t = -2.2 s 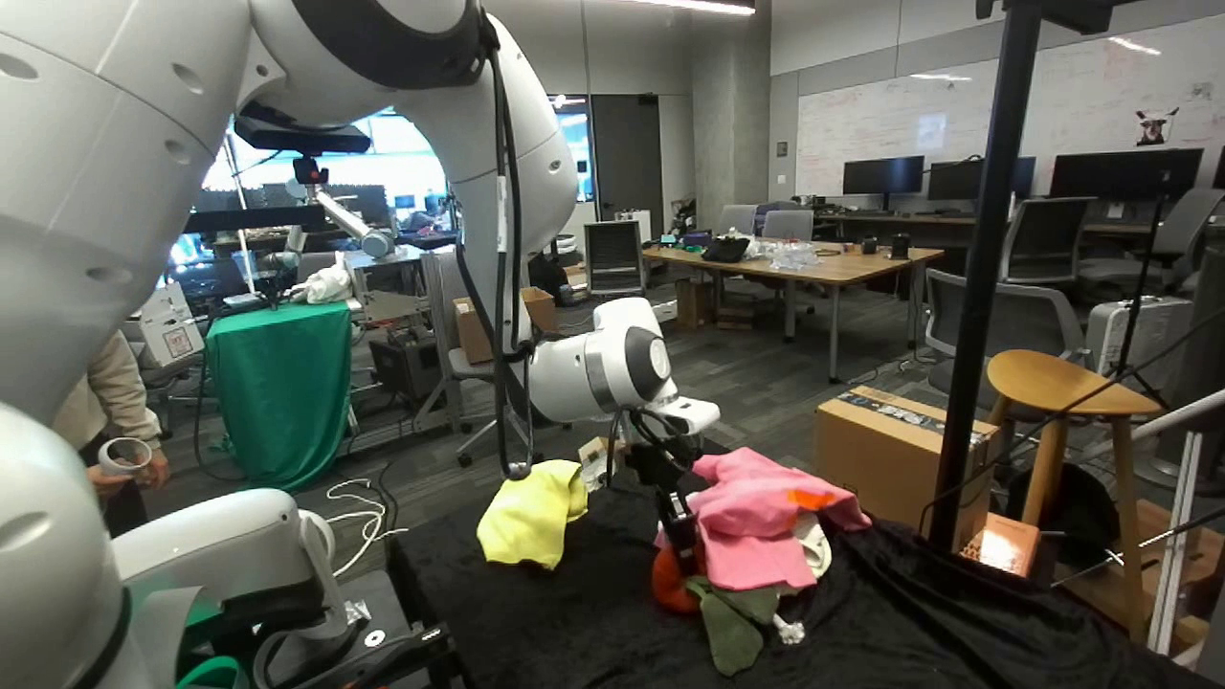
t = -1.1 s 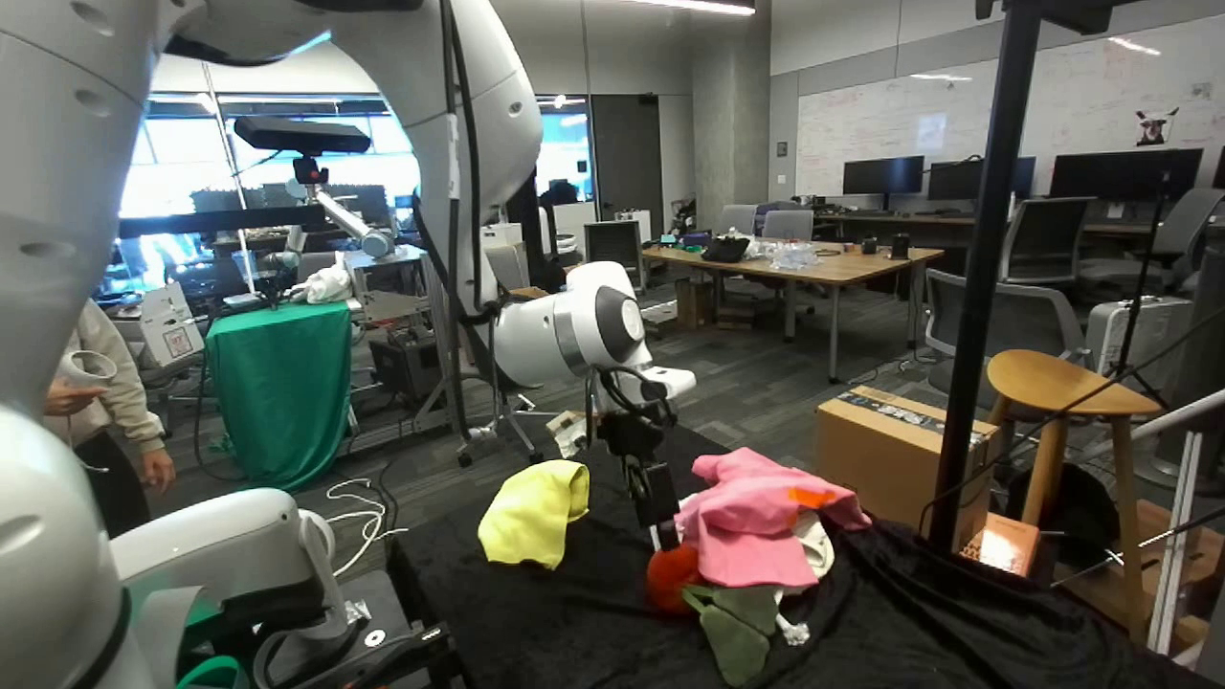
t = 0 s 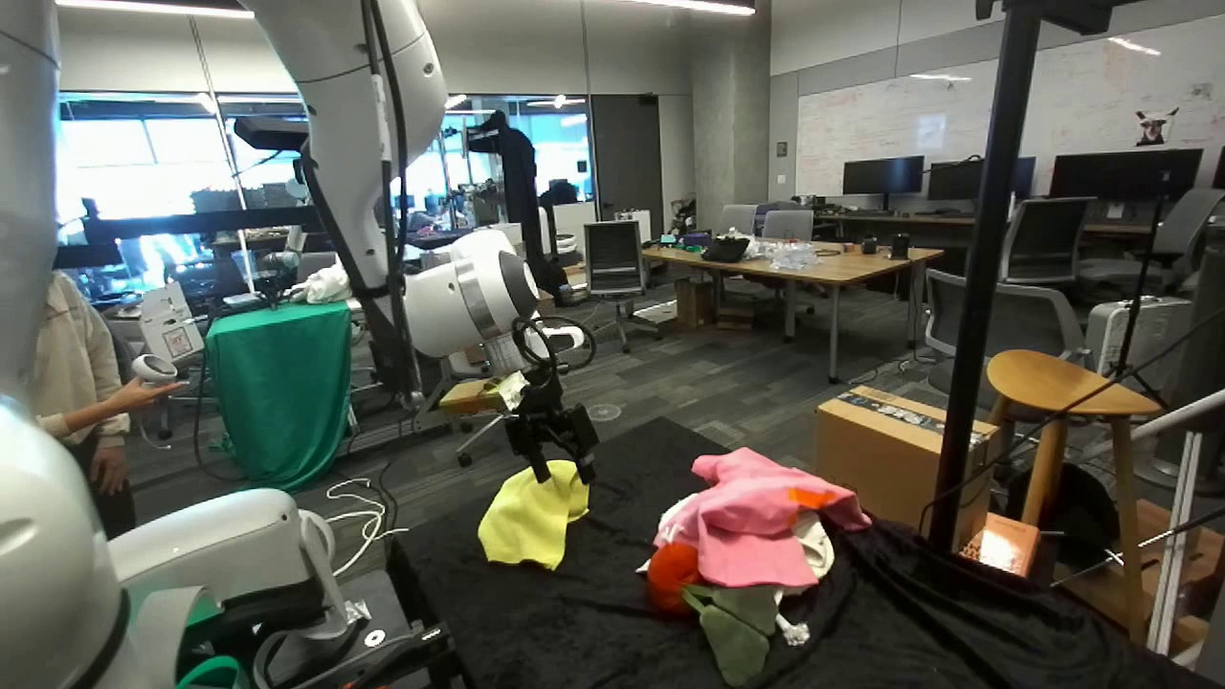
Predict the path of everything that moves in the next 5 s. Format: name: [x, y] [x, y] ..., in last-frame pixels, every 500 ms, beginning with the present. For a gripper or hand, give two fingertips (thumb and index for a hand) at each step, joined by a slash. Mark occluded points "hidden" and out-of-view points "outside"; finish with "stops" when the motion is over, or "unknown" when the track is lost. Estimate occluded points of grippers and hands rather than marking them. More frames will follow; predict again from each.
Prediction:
yellow cloth: [532, 513] [532, 513] [532, 513] [532, 513] [535, 516] [538, 516] [541, 515] [572, 495] [602, 486] [630, 484] [642, 484]
white VR controller: [153, 375] [169, 388] [179, 400] [182, 407] [178, 411] [157, 394] [133, 374] [107, 357] [108, 360] [125, 372] [140, 382]
hand on the left: [149, 383]/[188, 383] [165, 396]/[202, 397] [175, 408]/[212, 410] [176, 415]/[211, 415] [171, 419]/[199, 425] [151, 403]/[179, 408] [129, 385]/[158, 386] [106, 368]/[126, 376] [108, 370]/[124, 382] [123, 383]/[137, 394] [138, 390]/[151, 402]
gripper: [589, 478]/[547, 478] [553, 467]/[513, 465] [553, 481]/[517, 472] [555, 489]/[521, 474] [560, 494]/[529, 478] [555, 499]/[543, 493] [560, 491]/[555, 488] [588, 463]/[583, 460] [642, 436]/[638, 433] [670, 435]/[668, 432] [658, 447]/[656, 444]

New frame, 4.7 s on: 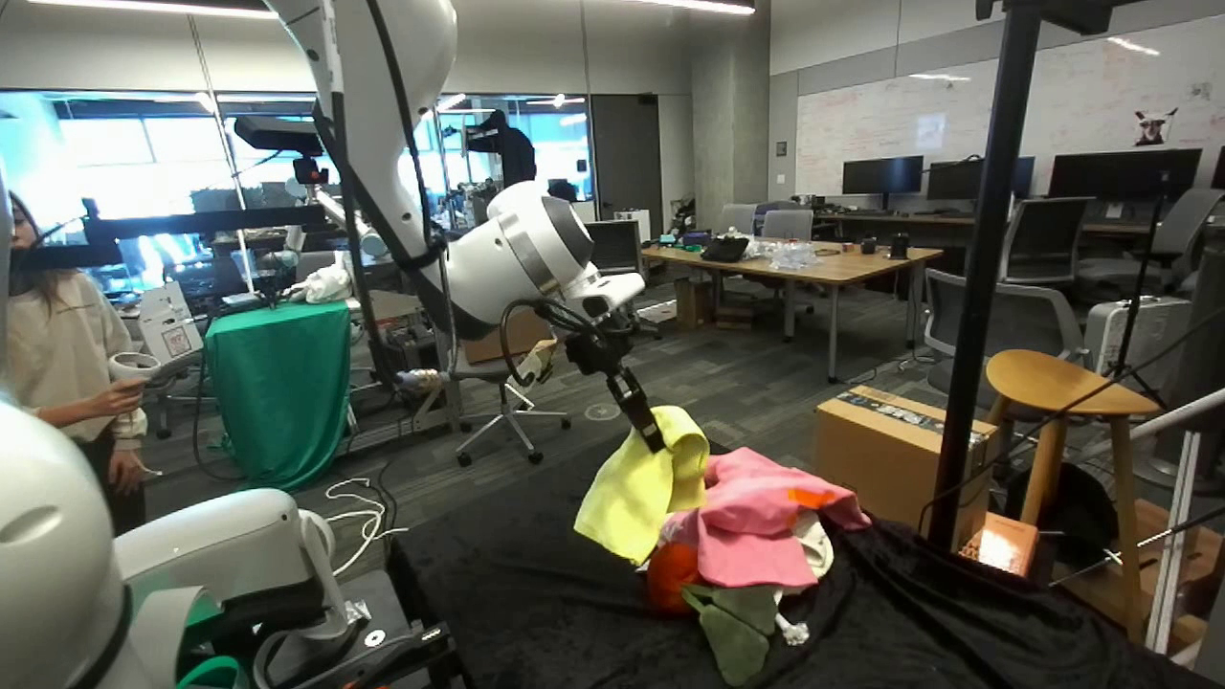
yellow cloth: [643, 482] [649, 488] [652, 504] [621, 524] [599, 538] stops
white VR controller: [132, 377] [139, 386] [125, 392] [103, 385] [97, 379] [113, 387] [115, 387] [138, 403] [151, 422] stops
hand on the left: [130, 389]/[144, 400] [136, 395]/[149, 407] [121, 401]/[133, 414] [97, 395]/[111, 405] [92, 392]/[112, 397] [108, 399]/[139, 401] [111, 396]/[149, 400] [133, 413]/[174, 416] [144, 433]/[182, 437] [142, 441]/[176, 447] [140, 439]/[169, 447]
gripper: [661, 444]/[659, 441] [664, 446]/[663, 443] [682, 463]/[677, 451] [681, 477]/[674, 458] [651, 497]/[640, 479] [618, 486]/[594, 469] [586, 506]/[550, 486] [566, 517]/[518, 503] [592, 513]/[545, 505] [614, 541]/[572, 532] [619, 546]/[582, 538]

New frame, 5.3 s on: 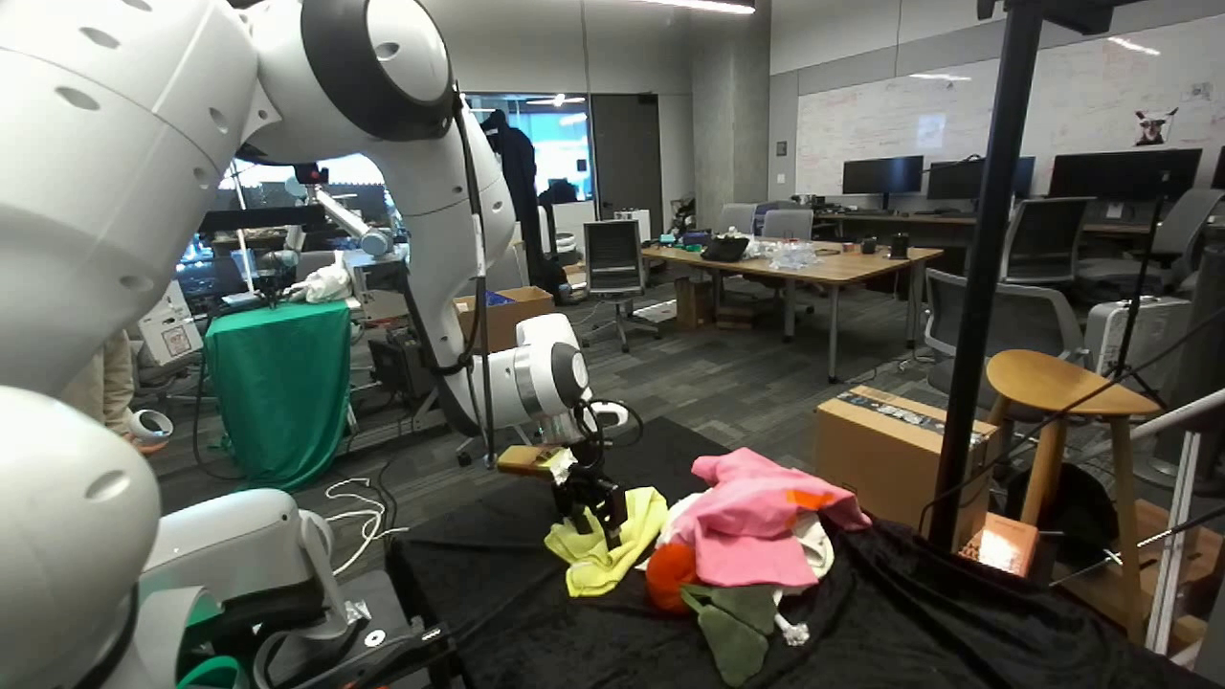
yellow cloth: [607, 540] [629, 529] [651, 517] [684, 515] [707, 524] [691, 543] [682, 556] stops
pink cloth: [762, 515] [764, 515] [767, 515] [780, 521] [795, 529] stops
red plush tomato: [674, 576] [675, 576] [675, 576] [690, 589] [705, 610] [699, 623] stops
white plush radish with green leaves: [766, 595] [766, 596] [767, 597] [774, 605] [782, 615] stops
white VR controller: [149, 429] [137, 420] [124, 411] [116, 415] [115, 431] [116, 445] [105, 433] [83, 389] [69, 344] hidden hidden
hand on the left: [138, 438]/[166, 446] [130, 430]/[154, 438] [122, 422]/[141, 430] [116, 429]/[133, 438] [112, 445]/[131, 456] [108, 457]/[130, 465] [96, 446]/[119, 455] [76, 401]/[100, 408] [63, 356]/[88, 362] outside outside
gripper: [615, 547]/[589, 541] [611, 545]/[603, 543] [643, 523]/[636, 522] [703, 512]/[698, 510] [719, 537]/[714, 535] [696, 564]/[691, 562] [699, 576]/[682, 566] [686, 574]/[659, 558] [628, 528]/[595, 515] [541, 482]/[500, 471] [488, 394]/[448, 388]

